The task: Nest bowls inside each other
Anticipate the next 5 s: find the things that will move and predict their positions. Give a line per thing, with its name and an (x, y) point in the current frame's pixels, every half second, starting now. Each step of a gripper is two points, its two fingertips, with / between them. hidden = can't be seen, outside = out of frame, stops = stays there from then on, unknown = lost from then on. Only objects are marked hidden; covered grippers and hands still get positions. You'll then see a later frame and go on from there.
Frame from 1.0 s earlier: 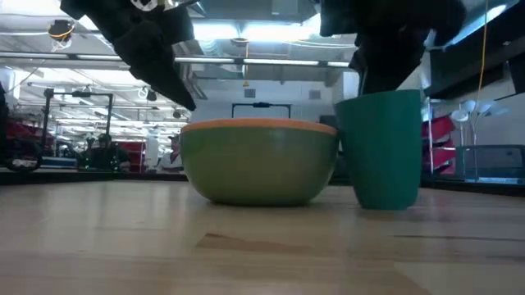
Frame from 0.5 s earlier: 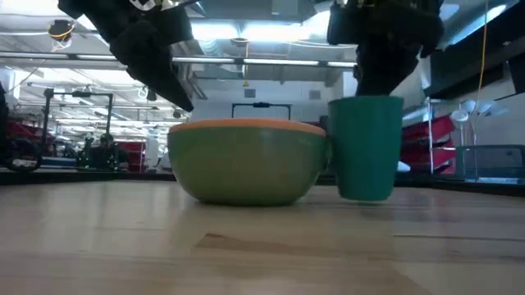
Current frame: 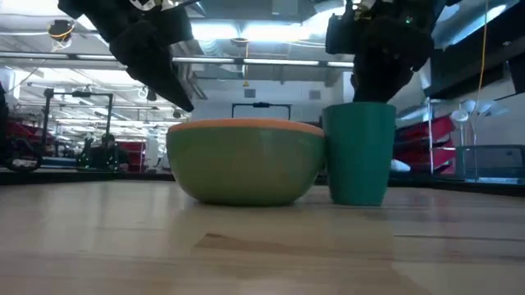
left gripper: (194, 107)/(190, 111) (194, 107)/(190, 111) (187, 74)/(171, 85) (181, 40)/(152, 59) (164, 22)/(132, 52) (142, 14)/(111, 57) (113, 30)/(109, 72) (104, 41)/(103, 81) (102, 44)/(99, 82) (104, 52)/(95, 85) (116, 63)/(100, 91)
right gripper: (355, 119)/(351, 120) (343, 111)/(345, 116) (362, 76)/(379, 91) (381, 42)/(414, 67) (393, 39)/(433, 67) (402, 57)/(441, 83) (421, 59)/(427, 93) (431, 53)/(427, 93) (431, 52)/(427, 94) (430, 54)/(426, 94) (426, 59)/(426, 93)

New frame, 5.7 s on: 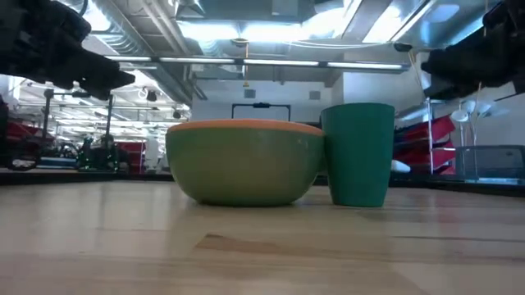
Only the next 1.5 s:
left gripper: (135, 78)/(107, 100) (112, 57)/(107, 90) (126, 69)/(107, 95) (136, 79)/(107, 100)
right gripper: (421, 66)/(425, 93) (430, 56)/(427, 93) (431, 54)/(427, 93) (420, 70)/(424, 93)

